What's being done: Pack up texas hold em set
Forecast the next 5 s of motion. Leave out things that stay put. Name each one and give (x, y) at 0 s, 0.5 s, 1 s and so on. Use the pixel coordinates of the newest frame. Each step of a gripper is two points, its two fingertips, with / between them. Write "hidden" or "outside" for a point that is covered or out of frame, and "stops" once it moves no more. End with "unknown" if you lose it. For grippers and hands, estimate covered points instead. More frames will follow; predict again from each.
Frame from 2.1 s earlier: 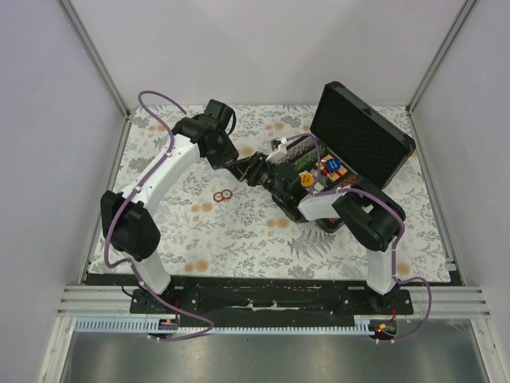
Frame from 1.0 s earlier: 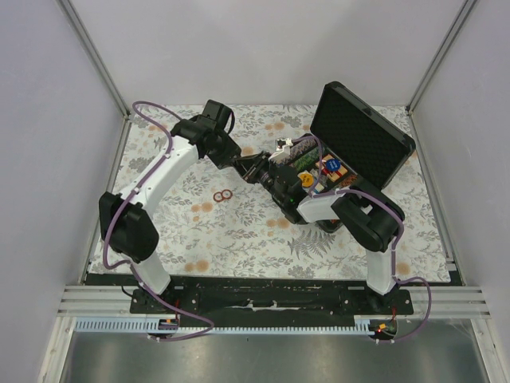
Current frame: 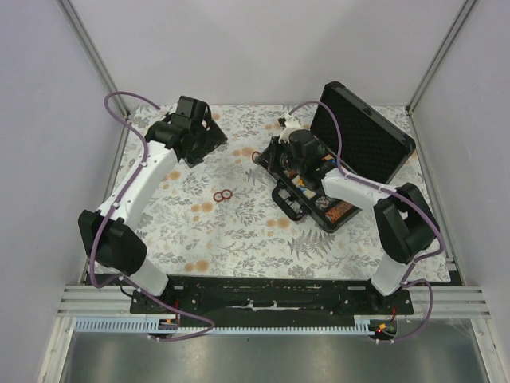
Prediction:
red poker chip: (257, 157) (277, 165) (285, 169) (287, 170) stops
robot's left gripper: (204, 159)/(224, 143) (203, 168)/(225, 159) (206, 165)/(227, 156) (207, 165)/(227, 156) (206, 167)/(225, 158) (205, 167)/(225, 158) (204, 169)/(224, 160) (205, 177)/(224, 169) (212, 195)/(234, 191) stops
robot's right gripper: (257, 161)/(257, 161) (280, 169)/(281, 169) (288, 173)/(288, 172) (288, 171)/(291, 170) (288, 170)/(292, 168) (288, 169)/(289, 169) (287, 171)/(294, 168) (278, 168)/(284, 165) (273, 170)/(280, 167) stops

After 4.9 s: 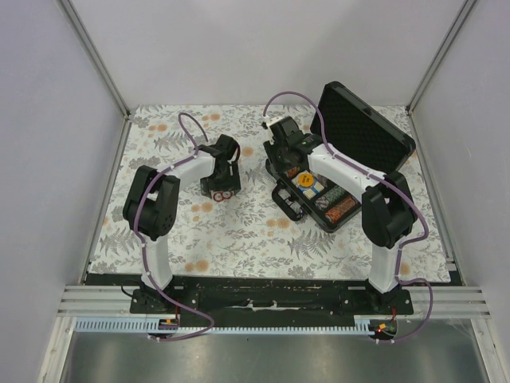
red poker chip: (227, 194) (225, 194) (223, 195) (221, 194) (220, 189) (225, 179) (233, 165) (238, 159) (240, 158) (254, 161) (271, 165)
robot's left gripper: (211, 197)/(233, 194) (216, 197)/(230, 194) (214, 197)/(229, 194) (216, 196)/(226, 194) (215, 193)/(224, 190) (223, 181)/(232, 177) (233, 165)/(240, 157) (239, 164)/(245, 155) (240, 163)/(246, 154) (223, 167)/(238, 147) (198, 178)/(218, 166)
robot's right gripper: (273, 169)/(280, 166) (275, 170)/(282, 167) (276, 169)/(283, 166) (276, 169)/(283, 166) (271, 169)/(278, 167) (249, 178)/(260, 177) (233, 170)/(245, 169) (239, 160)/(246, 160) (244, 158)/(244, 158) (249, 168)/(249, 168) (278, 164)/(278, 164)

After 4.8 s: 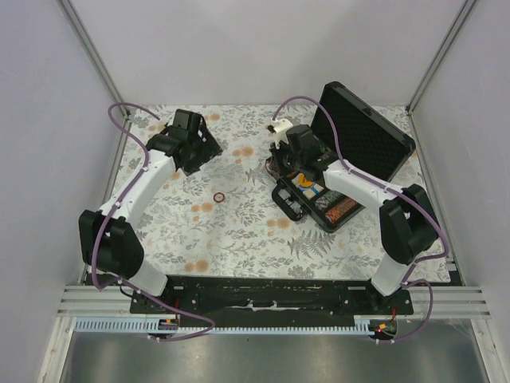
red poker chip: (271, 165) hidden hidden hidden hidden (289, 172) (289, 172) (289, 172) (289, 172) (289, 172) hidden
robot's left gripper: (200, 167)/(219, 153) (200, 187)/(220, 178) (202, 192)/(222, 184) (202, 195)/(222, 187) (204, 199)/(225, 192) (208, 202)/(224, 197) (209, 199)/(221, 196) (211, 198)/(222, 195) (213, 198)/(222, 195) (214, 197)/(223, 195) (216, 200)/(228, 195)
robot's right gripper: (271, 167)/(271, 167) (282, 167)/(282, 167) (289, 170)/(289, 170) (289, 172)/(294, 169) (286, 168)/(295, 162) (283, 165)/(292, 161) (283, 165)/(292, 161) (283, 165)/(292, 161) (283, 164)/(292, 160) (275, 165)/(284, 162) (259, 180)/(268, 177)

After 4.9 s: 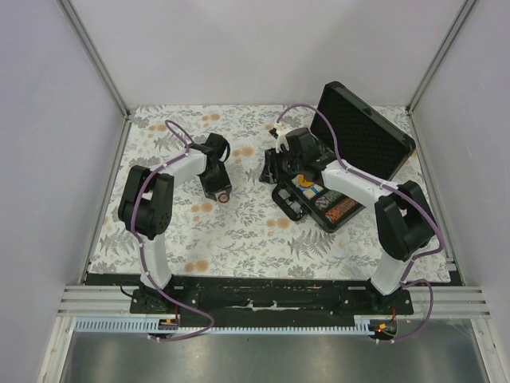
red poker chip: (223, 197) (224, 197) (222, 197) (223, 197) (224, 195) (226, 193) (231, 189) (236, 188) (238, 189) stops
robot's left gripper: (217, 199)/(228, 195) (216, 200)/(231, 196) (218, 200)/(228, 197) (219, 199)/(229, 197) (219, 198)/(230, 196) (221, 195)/(232, 192) (226, 191)/(236, 187) (232, 191)/(242, 185) (235, 192)/(245, 186) stops
robot's right gripper: (260, 179)/(269, 177) (254, 185)/(263, 182) (254, 185)/(263, 182) (253, 183)/(262, 180) (253, 184)/(263, 181) (251, 184)/(261, 181) (245, 193)/(256, 191) (237, 193)/(249, 194) (235, 191)/(244, 192) (242, 192)/(251, 193) (241, 191)/(248, 192)

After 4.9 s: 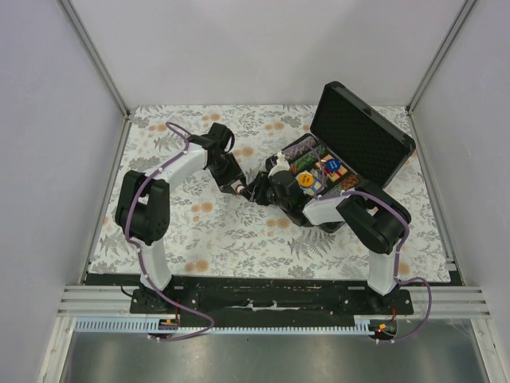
red poker chip: (240, 190) (239, 190) (238, 190) (244, 188) (261, 173) hidden hidden hidden (290, 170) stops
robot's left gripper: (237, 193)/(247, 187) (236, 193)/(246, 186) (234, 194)/(246, 185) (215, 188)/(234, 175) (188, 176)/(210, 165) (187, 168)/(210, 159) (203, 166)/(222, 157) stops
robot's right gripper: (241, 191)/(248, 192) (239, 190)/(242, 190) (241, 190)/(241, 190) (249, 194)/(249, 194) (263, 174)/(263, 174) (280, 169)/(280, 169) (292, 172)/(292, 172) (288, 170)/(289, 170) (287, 166)/(295, 162) (287, 164)/(290, 162) (293, 158)/(297, 156)

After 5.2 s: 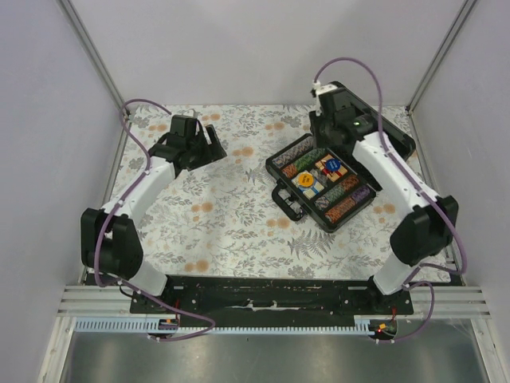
black poker case: (340, 157) (340, 157) (339, 157) (336, 159) (325, 168) (322, 179) stops
robot's left gripper: (205, 162)/(225, 154) (201, 152)/(224, 145) (209, 150)/(230, 144) (209, 150)/(229, 144) (209, 154)/(228, 148) (212, 161)/(231, 156) (220, 171)/(239, 168) (251, 193)/(268, 192) (266, 201)/(282, 198) (279, 206)/(292, 201) (289, 196)/(296, 193)
robot's right gripper: (315, 141)/(324, 139) (361, 119)/(397, 118) (372, 124)/(402, 118) (365, 126)/(385, 121) (342, 147)/(359, 140) (310, 195)/(326, 186) (290, 198)/(310, 188) (320, 164)/(345, 162) (321, 181)/(347, 181) stops

